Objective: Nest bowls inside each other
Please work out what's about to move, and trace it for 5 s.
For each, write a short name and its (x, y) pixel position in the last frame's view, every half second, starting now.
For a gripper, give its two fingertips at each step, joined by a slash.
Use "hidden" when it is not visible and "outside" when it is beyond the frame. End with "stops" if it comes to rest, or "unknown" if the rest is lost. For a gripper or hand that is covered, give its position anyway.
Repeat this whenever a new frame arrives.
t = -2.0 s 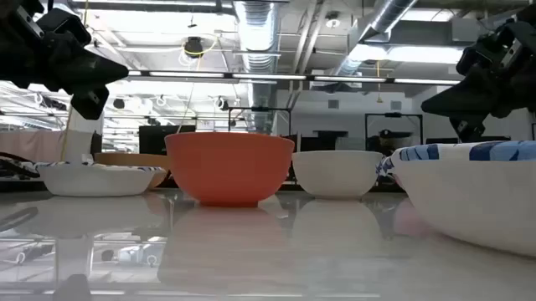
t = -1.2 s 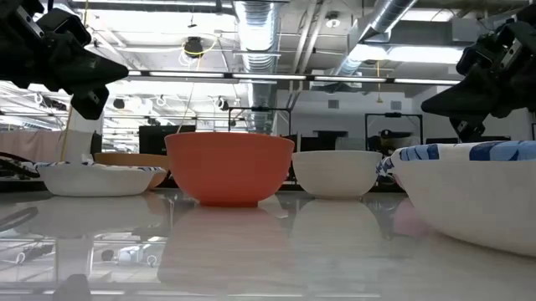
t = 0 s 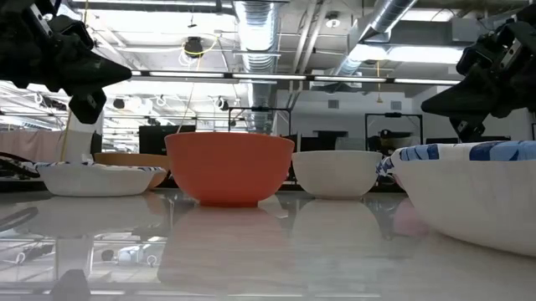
white plastic bowl: (338, 174) (338, 174) (338, 174) (338, 174) (338, 174) (338, 174) (338, 174) (338, 174) (338, 174) (329, 174) (316, 174)
robot's left gripper: (128, 71)/(128, 71) (130, 48)/(128, 43) outside outside outside (85, 7)/outside (94, 24)/(86, 6) (94, 24)/(88, 6) (99, 26)/(93, 10) (99, 29)/(92, 13) (93, 37)/(84, 23)
robot's right gripper: (410, 116)/(409, 118) (410, 116)/(409, 118) (402, 98)/(401, 102) (395, 32)/(395, 36) outside outside/(388, 17) (465, 98)/(471, 107) (467, 140)/(470, 142) (489, 183)/(491, 178) (462, 149)/(462, 149) (421, 15)/(421, 15)

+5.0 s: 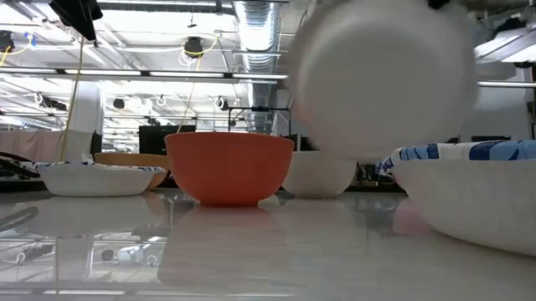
blue-patterned paper bowl: (471, 196) (476, 188) (469, 174) (466, 197) stops
blue-patterned paper bowl: (383, 75) (451, 86) (465, 121) (462, 181) stops
blue-patterned paper bowl: (97, 178) (97, 178) (97, 178) (97, 178) (97, 178) (96, 178) (95, 178) (99, 156) (167, 62) (215, 36) (235, 38)
robot's left gripper: (93, 37)/(84, 23) (97, 39)/(88, 25) (103, 39)/(97, 26) (97, 48)/(88, 36) (63, 115)/(45, 107) (64, 145)/(43, 146) (60, 177)/(43, 184) (75, 153)/(75, 153) (148, 69)/(148, 69) (191, 52)/(191, 52) (207, 56)/(207, 56)
robot's right gripper: (421, 15)/(421, 15) outside outside outside outside/(486, 21) (476, 13)/(445, 41) (462, 22)/(439, 45) (398, 63)/(408, 72) (333, 34)/(352, 50) outside/(296, 20) (264, 7)/(277, 29)

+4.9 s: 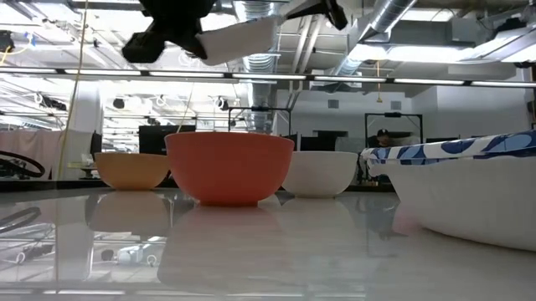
blue-patterned paper bowl: (235, 38) (234, 36) (240, 35) (243, 33) (244, 29) (249, 28) (271, 37) (326, 8) (420, 10) (455, 61) (463, 102)
robot's left gripper: (206, 57)/(206, 57) (208, 53)/(208, 53) (208, 56)/(208, 56) (215, 52)/(215, 52) (216, 53)/(216, 53) (222, 31)/(219, 39) outside outside outside outside outside
robot's right gripper: (264, 2)/(276, 25) (269, 14)/(281, 34) (269, 20)/(282, 39) (259, 24)/(269, 41) (262, 26)/(268, 36) (269, 38)/(269, 38) (299, 67)/(300, 67) (340, 31)/(340, 31) (440, 7)/(440, 7) (509, 85)/(509, 85) (519, 124)/(519, 125)

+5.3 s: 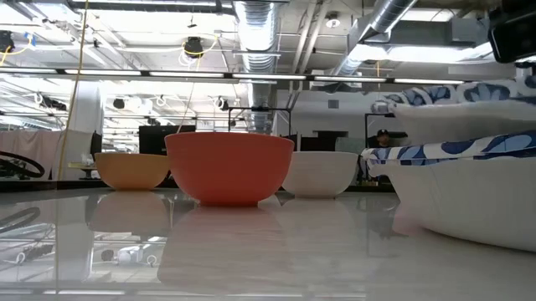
blue-patterned paper bowl: (466, 124) (463, 154) stops
robot's right gripper: (528, 106)/(534, 121) (517, 102)/(533, 139) (497, 78)/(513, 109) (342, 49)/(355, 68) (298, 102)/(312, 112) (275, 145)/(289, 153) (268, 167)/(283, 174) (273, 159)/(288, 166) (277, 167)/(293, 172) stops

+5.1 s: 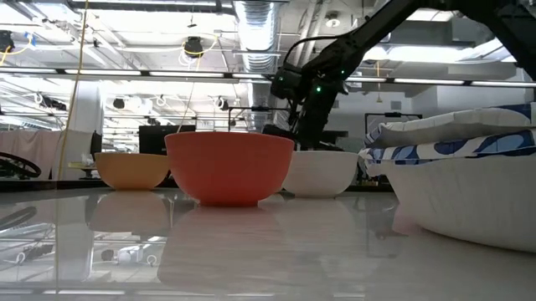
blue-patterned paper bowl: hidden hidden hidden (255, 137) (329, 96) (404, 56) (450, 44) (457, 74) (464, 103) (464, 128) (462, 128)
robot's right gripper: (275, 173)/(290, 178) (275, 179)/(283, 183) (270, 171)/(270, 171) (266, 128)/(267, 128) (332, 32)/(333, 33) outside outside outside outside outside (496, 68)/(513, 107)

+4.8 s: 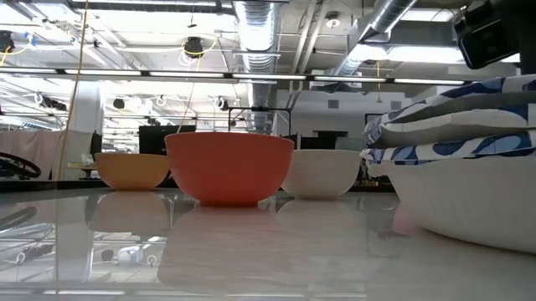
pink plastic bowl: hidden hidden hidden hidden hidden hidden hidden (404, 39) (454, 38) (474, 65) (467, 69)
robot's right gripper: (513, 76)/(532, 119) (421, 54)/(433, 83) (400, 97)/(410, 101) (394, 141)/(400, 140) (391, 170)/(399, 167) (395, 169)/(395, 169) (369, 95)/(369, 95) (458, 6)/(455, 7) outside outside outside

